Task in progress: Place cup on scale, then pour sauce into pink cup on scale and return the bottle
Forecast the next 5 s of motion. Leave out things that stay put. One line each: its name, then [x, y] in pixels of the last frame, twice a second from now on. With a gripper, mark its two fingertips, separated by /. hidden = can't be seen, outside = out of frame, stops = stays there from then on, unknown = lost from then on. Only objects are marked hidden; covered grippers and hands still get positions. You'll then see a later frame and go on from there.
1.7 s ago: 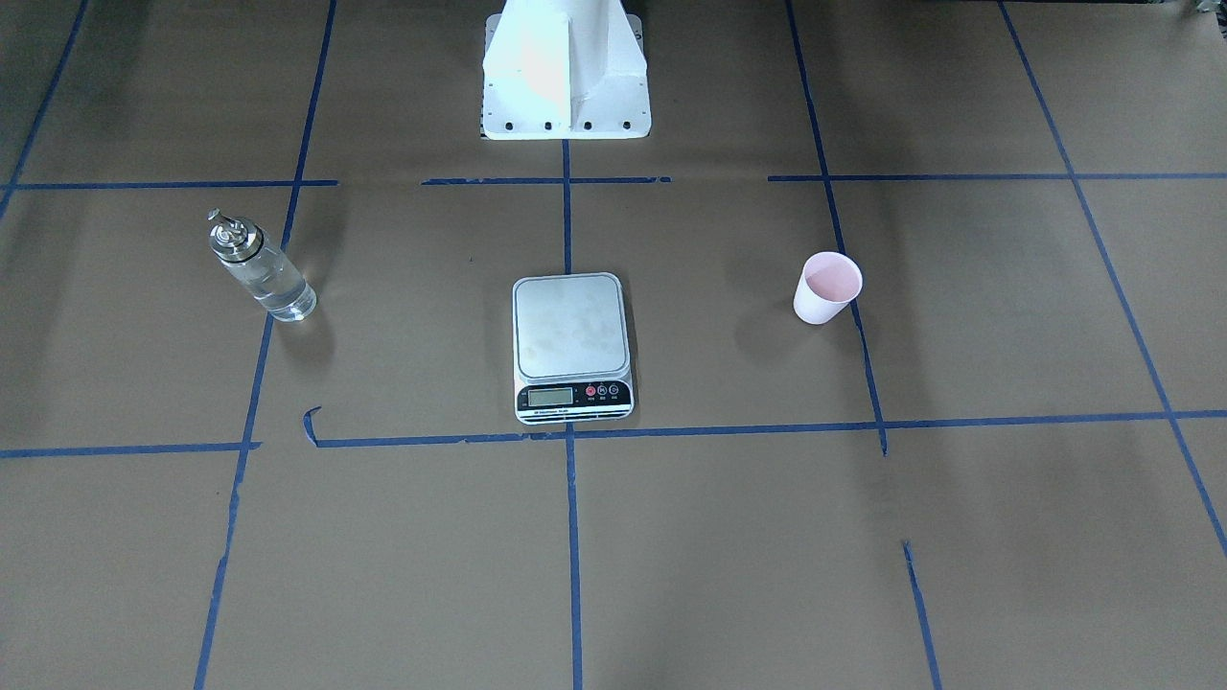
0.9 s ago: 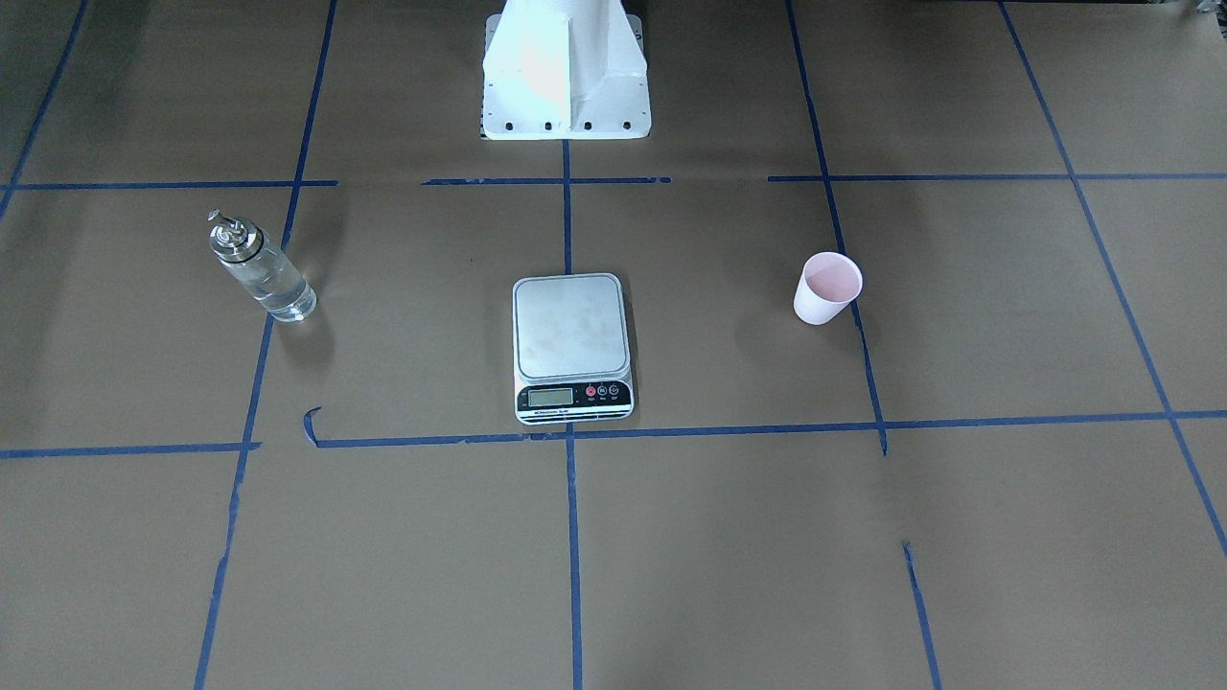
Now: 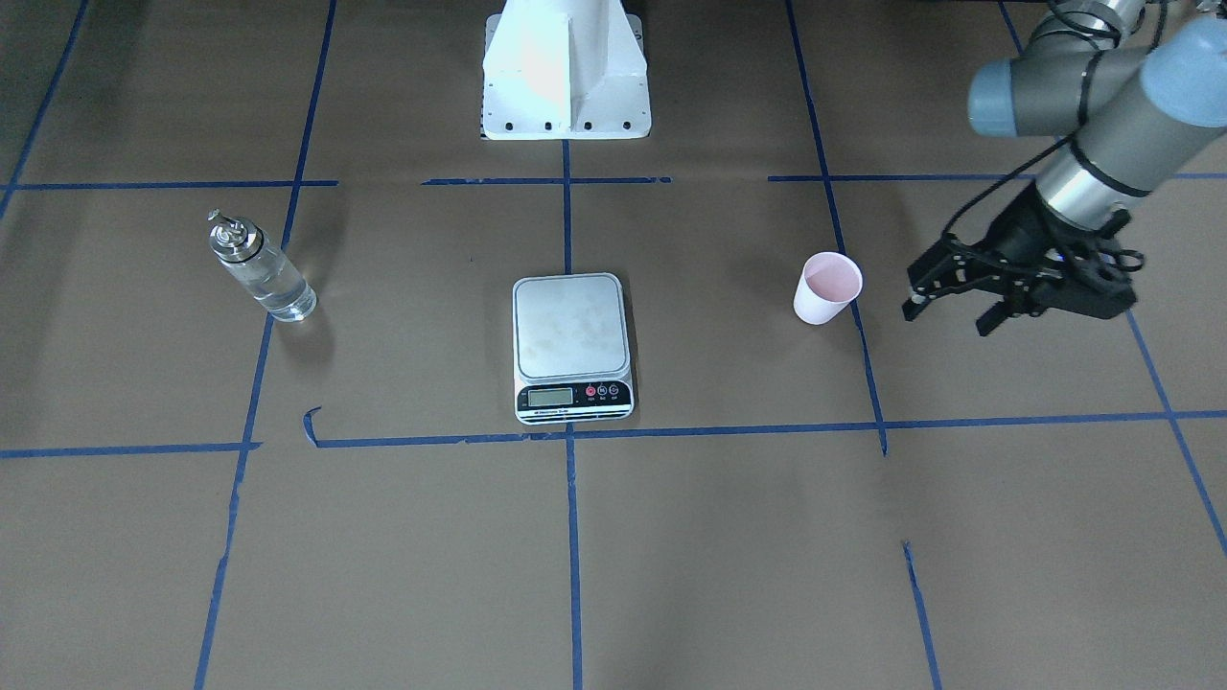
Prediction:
pink cup: [826, 288] [826, 288] [826, 288] [826, 288] [824, 287] [813, 285] [802, 284] [690, 289] [572, 295] [563, 306] [565, 307]
robot's left gripper: [991, 340]/[921, 323] [898, 286]/[838, 285] [903, 278]/[844, 282] [896, 278]/[839, 283] [875, 273]/[824, 275] [848, 276]/[845, 276] [838, 275]/[835, 275] [677, 273]/[674, 274] [591, 275]/[588, 276] [585, 290]/[583, 291] [599, 279]/[571, 290]

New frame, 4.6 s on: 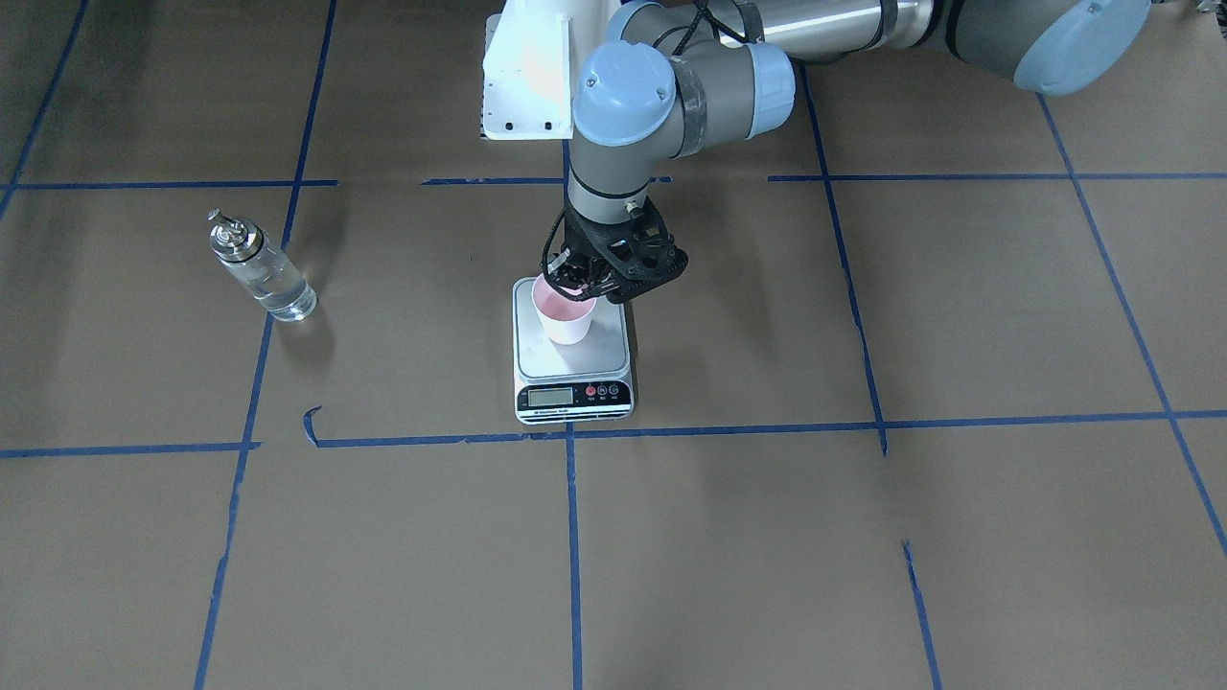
robot's left gripper: [587, 291]/[585, 292] [605, 274]/[566, 288] [693, 267]/[617, 282] [812, 294]/[732, 305] [878, 311]/[796, 321] [940, 316]/[855, 318] [1021, 328]/[932, 324] stops
robot's right gripper: outside outside outside [125, 99]/[48, 99] [259, 109]/[183, 105] [286, 179]/[209, 175] [285, 247]/[214, 247] [298, 256]/[229, 257] [310, 266]/[242, 267] [302, 282]/[232, 281] [314, 302]/[247, 300]

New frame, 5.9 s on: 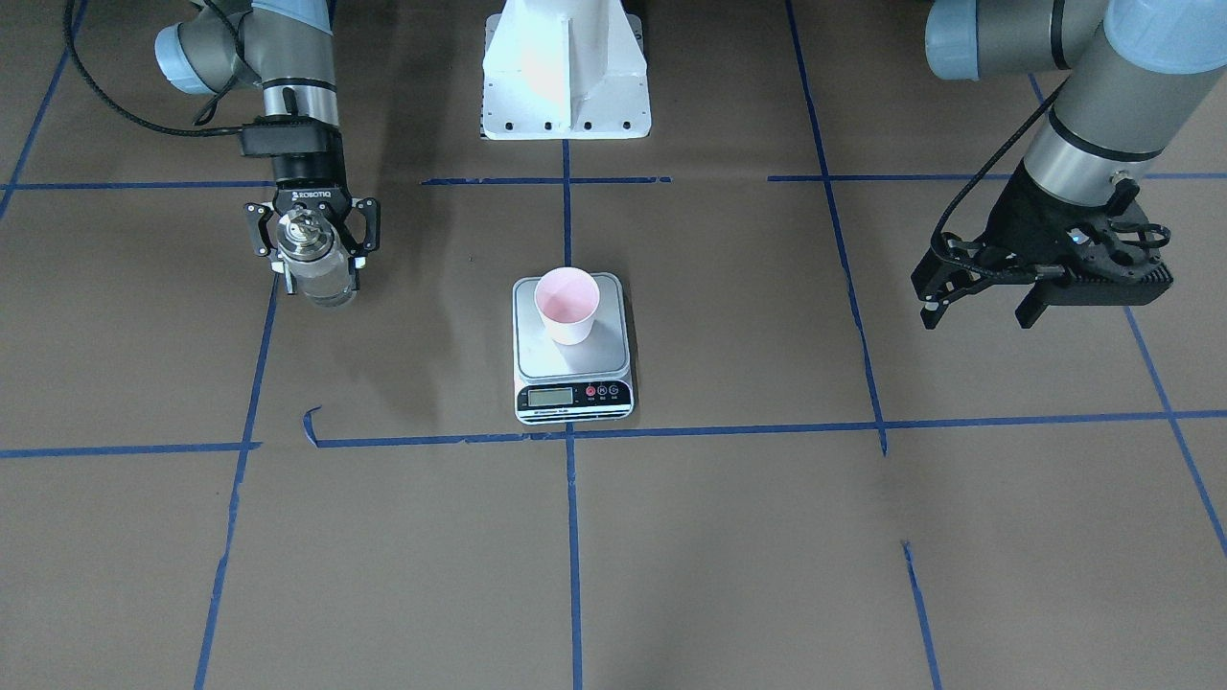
clear glass bottle with metal spout: [316, 255] [352, 257] [387, 259] [407, 265] [410, 281] [413, 283] [417, 285] [430, 280] [447, 270] [465, 261] [476, 249]
robot's left gripper: [1020, 330]/[931, 328] [1028, 332]/[939, 329] [1108, 341]/[1011, 329] outside/[1131, 337] outside/[1168, 344] outside/[1175, 347] outside/[1182, 348] outside/[1186, 349] stops
robot's right gripper: [352, 292]/[296, 295] [391, 289]/[333, 293] [407, 296]/[355, 291] [409, 296]/[370, 285] [401, 316]/[376, 300] [412, 321]/[404, 304] [397, 321]/[407, 302] [393, 320]/[407, 301] [426, 319]/[413, 300] [475, 301]/[429, 293] [504, 284]/[450, 287]

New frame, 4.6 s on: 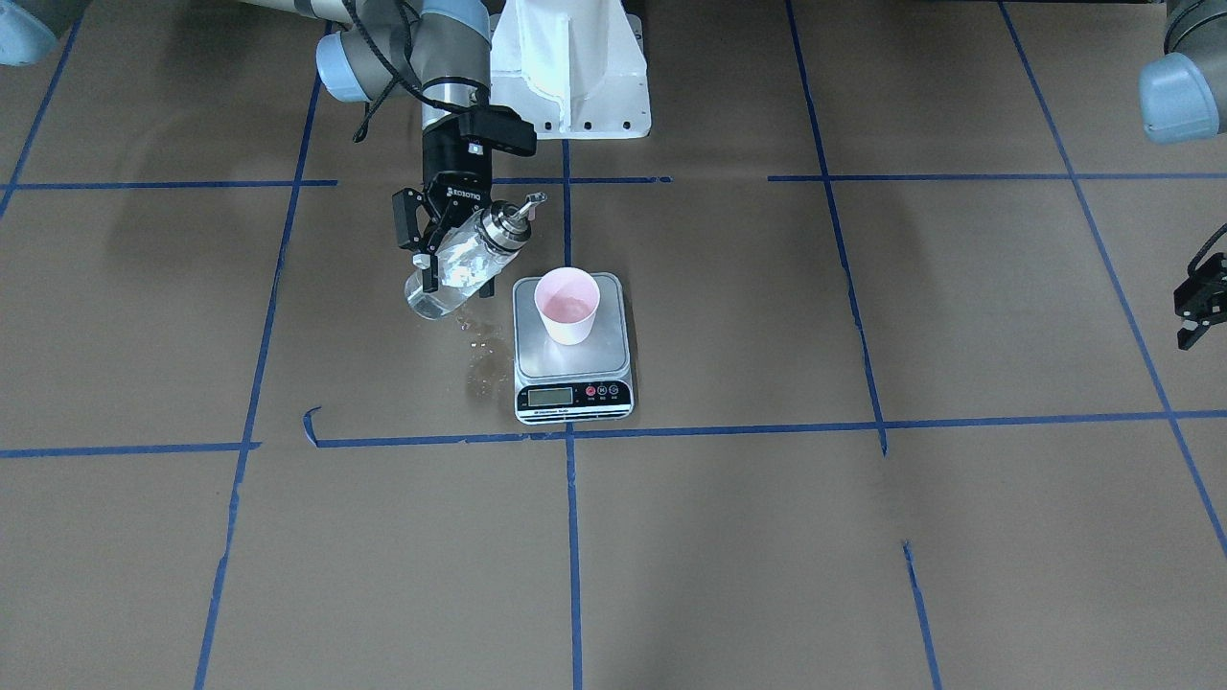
clear glass bottle with metal spout: [470, 259] [478, 246] [428, 260] [368, 280] [318, 297] [277, 311] [237, 325] [223, 331] stops
robot's right gripper: [484, 296]/[435, 292] [508, 282]/[452, 287] [493, 288]/[436, 298] [424, 310]/[368, 321] [319, 336]/[263, 340] [274, 353]/[220, 353] [257, 367]/[204, 364] [258, 368]/[207, 365] [256, 371]/[204, 368] [259, 372]/[207, 368] [275, 366]/[206, 362]

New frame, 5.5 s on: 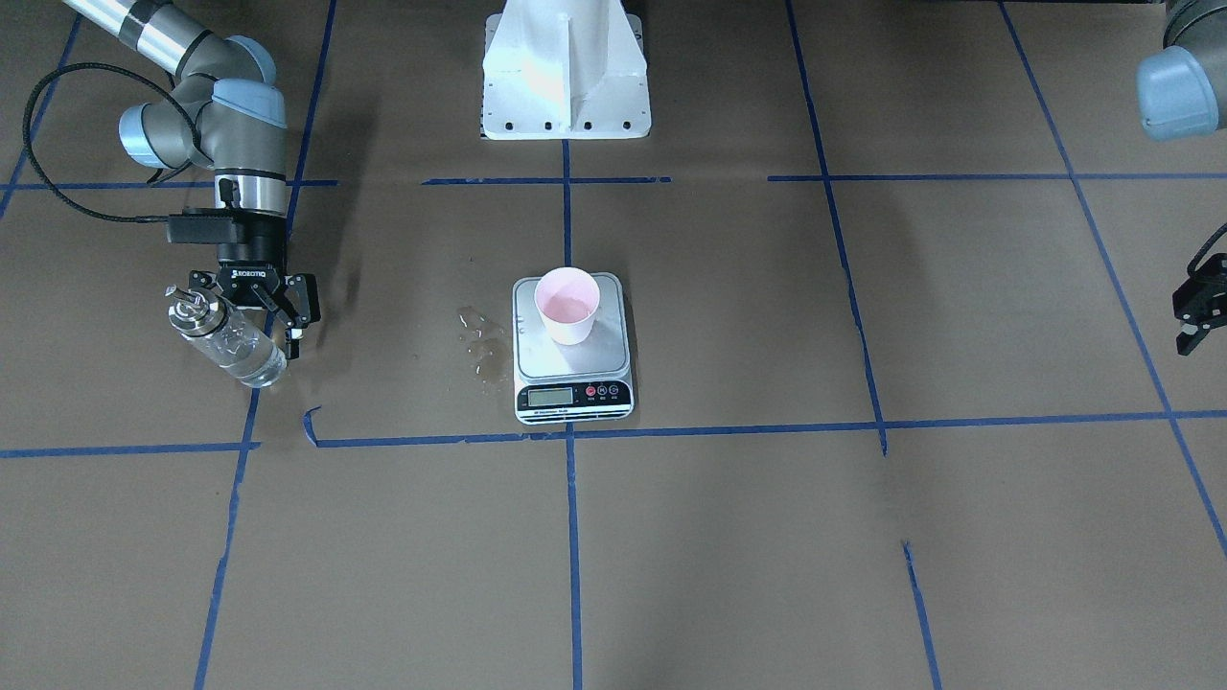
robot's left gripper: outside/[1189, 358] outside/[1189, 358] outside/[1189, 358] outside/[1188, 357] outside/[1188, 357] outside/[1222, 352] outside outside outside stops
robot's right gripper: [290, 359]/[222, 357] [277, 336]/[208, 335] [276, 316]/[202, 310] [277, 264]/[199, 253] [192, 206]/[103, 199] [21, 218]/outside outside outside outside outside outside

